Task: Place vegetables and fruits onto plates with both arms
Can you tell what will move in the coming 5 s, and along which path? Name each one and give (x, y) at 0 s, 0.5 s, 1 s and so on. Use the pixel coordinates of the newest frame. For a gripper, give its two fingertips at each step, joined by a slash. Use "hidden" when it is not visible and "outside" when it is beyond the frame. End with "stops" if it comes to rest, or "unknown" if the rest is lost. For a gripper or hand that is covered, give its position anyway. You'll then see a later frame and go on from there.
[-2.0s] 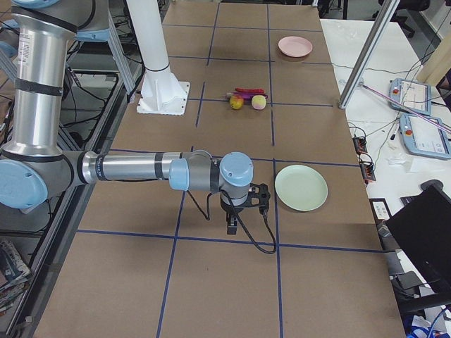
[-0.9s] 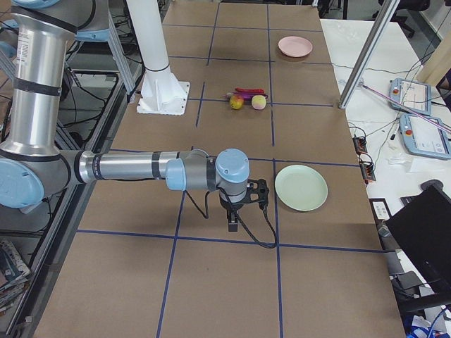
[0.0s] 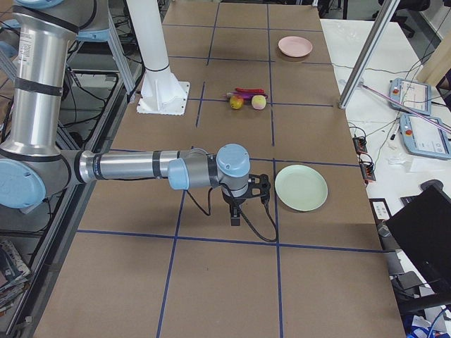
red-yellow pomegranate: (236, 102) (236, 102) (236, 102) (236, 102) (236, 102) (236, 102) (238, 103) (239, 104) (249, 118) (268, 148) (284, 173)
robot's left gripper: outside outside outside/(257, 1) outside/(257, 1) outside/(257, 1) outside/(257, 1) outside/(257, 1) outside/(259, 5) (264, 9)/(261, 14) (264, 33)/(260, 37) (259, 57)/(256, 62)
robot's right gripper: (236, 191)/(237, 214) (246, 146)/(243, 165) (247, 104)/(242, 120) (246, 88)/(240, 100) (243, 91)/(237, 101) (241, 93)/(235, 103) (241, 95)/(235, 105) (244, 100)/(238, 108) (253, 114)/(247, 124) (267, 140)/(268, 151) (285, 170)/(292, 181)

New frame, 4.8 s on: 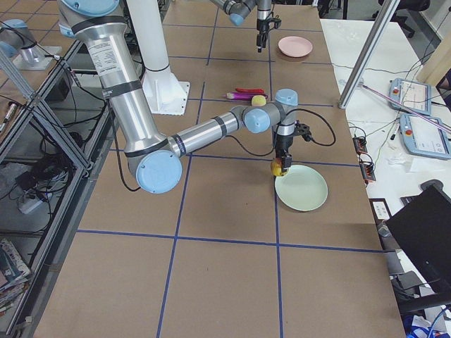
red-yellow pomegranate: (279, 167) (292, 181) (304, 196) (307, 195) (309, 193) (310, 193) stops
purple eggplant: (247, 96) (247, 96) (247, 96) (247, 96) (250, 93) (264, 78) (278, 63) (293, 48) (301, 39) stops
robot's left gripper: (262, 48)/(258, 53) (254, 68)/(252, 74) (246, 79)/(244, 86) (238, 88)/(236, 96) (239, 92)/(236, 100) (245, 88)/(244, 91) (271, 63)/(272, 65) (289, 43)/(289, 46) (293, 37)/(293, 40) (295, 34)/(296, 41) (296, 32)/(297, 42)
robot's right gripper: (278, 159)/(283, 170) (296, 182)/(304, 194) (302, 188)/(310, 200) (302, 183)/(311, 198) (301, 179)/(310, 193) (300, 159)/(307, 175) (288, 125)/(287, 140) (272, 105)/(267, 119) (266, 92)/(259, 105) (268, 90)/(261, 102) (262, 94)/(256, 105)

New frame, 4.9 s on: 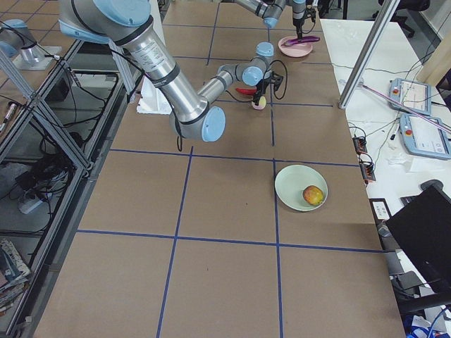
pale yellow peach: (259, 102) (265, 105) (272, 108) (279, 113) (292, 147) (304, 178) (296, 182) (288, 186) stops
red chili pepper: (249, 92) (249, 92) (249, 92) (249, 92) (249, 92) (250, 91) (252, 90) (255, 88) (272, 70) (295, 46) (298, 46)
robot's left gripper: (296, 32)/(297, 42) (298, 32)/(300, 42) (294, 43)/(296, 51) (279, 60)/(279, 67) (265, 72)/(263, 79) (255, 83)/(252, 91) (251, 88)/(248, 96) (252, 91)/(251, 93) (275, 71)/(275, 73) (295, 46)/(295, 49) (298, 42)/(298, 45)
robot's right gripper: (263, 93)/(257, 104) (259, 97)/(254, 107) (263, 100)/(259, 108) (282, 113)/(279, 122) (300, 152)/(300, 162) (302, 174)/(304, 185) (302, 172)/(304, 187) (300, 166)/(302, 180) (292, 157)/(292, 174) (283, 155)/(283, 173) (280, 154)/(279, 172)

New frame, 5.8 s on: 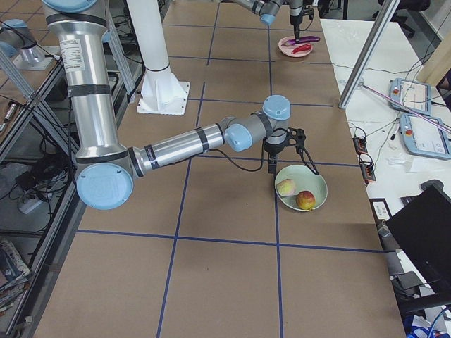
robot's left gripper: (295, 36)/(295, 44) (285, 19)/(284, 25) (273, 4)/(271, 9) (265, 0)/(263, 5) outside/(262, 0) outside outside outside outside stops
robot's right gripper: (272, 152)/(271, 171) (270, 158)/(268, 179) (251, 170)/(251, 192) (243, 176)/(242, 198) (239, 178)/(238, 201) (235, 181)/(233, 203) (232, 182)/(230, 205) (226, 188)/(224, 210) stops

